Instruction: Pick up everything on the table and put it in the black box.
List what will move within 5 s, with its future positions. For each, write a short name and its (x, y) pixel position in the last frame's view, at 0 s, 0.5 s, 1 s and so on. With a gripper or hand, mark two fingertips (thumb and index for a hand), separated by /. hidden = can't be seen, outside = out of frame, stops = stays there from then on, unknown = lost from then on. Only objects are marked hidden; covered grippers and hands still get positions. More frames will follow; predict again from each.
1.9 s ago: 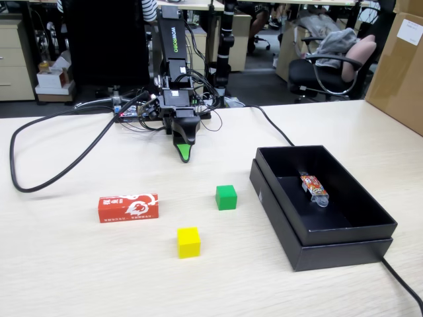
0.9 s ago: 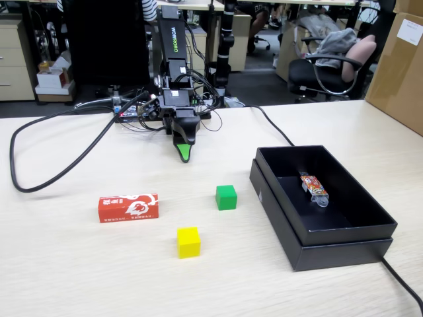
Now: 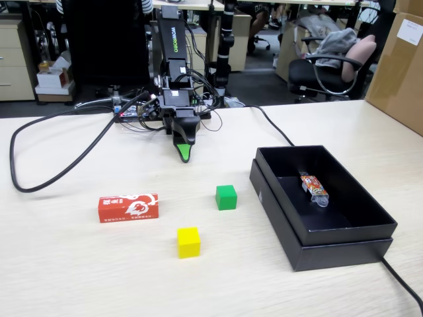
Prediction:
black robot gripper: (186, 162)/(191, 145) (186, 162)/(191, 145) (186, 162)/(191, 145) (186, 162)/(191, 145) (186, 157)/(191, 143) (186, 149)/(191, 139) (186, 141)/(190, 136) (192, 118)/(200, 116) (192, 117)/(201, 120) (208, 132)/(220, 139) (218, 153)/(231, 166)
human hand: outside outside (5, 116)/(1, 124) (44, 119)/(35, 130) (63, 121)/(52, 133) (61, 121)/(50, 134) (60, 122)/(49, 134) (59, 122)/(48, 135) stops

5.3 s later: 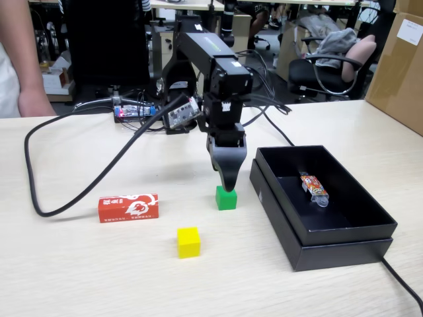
green cube: (226, 197) (226, 197) (226, 197) (227, 197) (228, 193) (245, 151) (273, 108) (295, 131) (290, 164) (282, 181) (282, 181)
black robot gripper: (217, 170)/(229, 190) (221, 185)/(231, 207) (222, 191)/(231, 210) (222, 192)/(227, 207) (223, 190)/(224, 200) (239, 152)/(243, 158) (265, 112)/(272, 113) (284, 131)/(297, 135) (281, 144)/(295, 151) (251, 133)/(263, 138) (155, 159)/(151, 174)

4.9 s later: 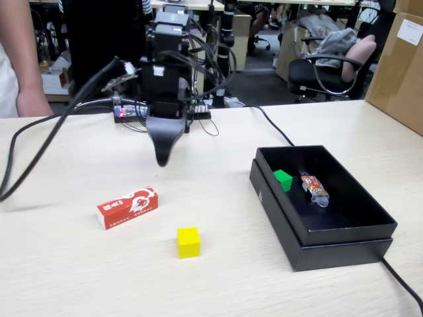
red and white carton: (127, 207) (127, 207) (128, 208) (133, 203) (155, 177) (178, 150) (216, 133) (280, 130) (301, 148) (302, 160) (299, 169)
black robot gripper: (163, 151)/(162, 166) (124, 188)/(106, 209) (126, 195)/(114, 215) (132, 197)/(125, 214) (154, 173)/(150, 187) (175, 149)/(175, 160) (212, 133)/(216, 142) (270, 129)/(282, 137) (291, 147)/(305, 156) (292, 153)/(311, 163) (266, 146)/(287, 151)

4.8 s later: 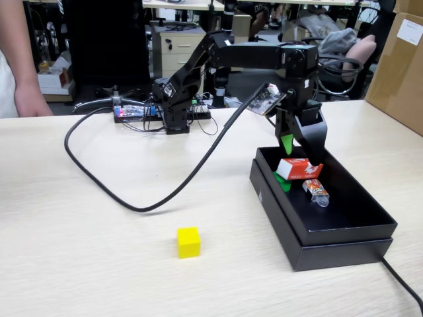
yellow cube: (188, 242) (188, 242) (188, 242) (188, 242) (188, 242) (188, 242) (188, 238) (188, 230) (208, 176) (266, 125) (300, 145)
black robot gripper: (289, 155)/(315, 165) (232, 132)/(245, 129) (214, 161)/(222, 169) (196, 190)/(198, 209) (182, 214)/(180, 243) (184, 223)/(182, 252) (185, 229)/(184, 252) (184, 229)/(184, 246) (204, 178)/(206, 191) (259, 130)/(270, 137) (292, 141)/(309, 149)

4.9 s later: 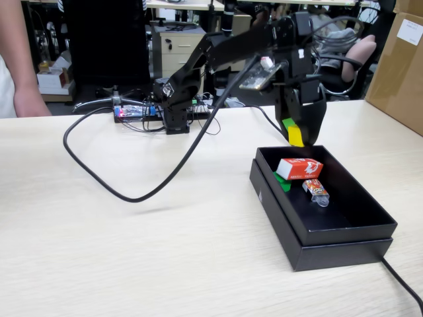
yellow cube: (301, 135) (297, 186) (295, 214) stops
black robot gripper: (293, 139)/(309, 147) (287, 150)/(310, 160) (258, 156)/(278, 165) (213, 156)/(223, 166) (210, 169)/(222, 182) (207, 182)/(222, 197) (204, 187)/(217, 203) (192, 157)/(202, 164) (185, 149)/(196, 153) (183, 150)/(194, 152) (181, 151)/(193, 151)
human hand: (51, 123)/(40, 135) (51, 123)/(40, 135) (48, 116)/(37, 128) (42, 104)/(32, 114) outside outside outside outside outside outside outside

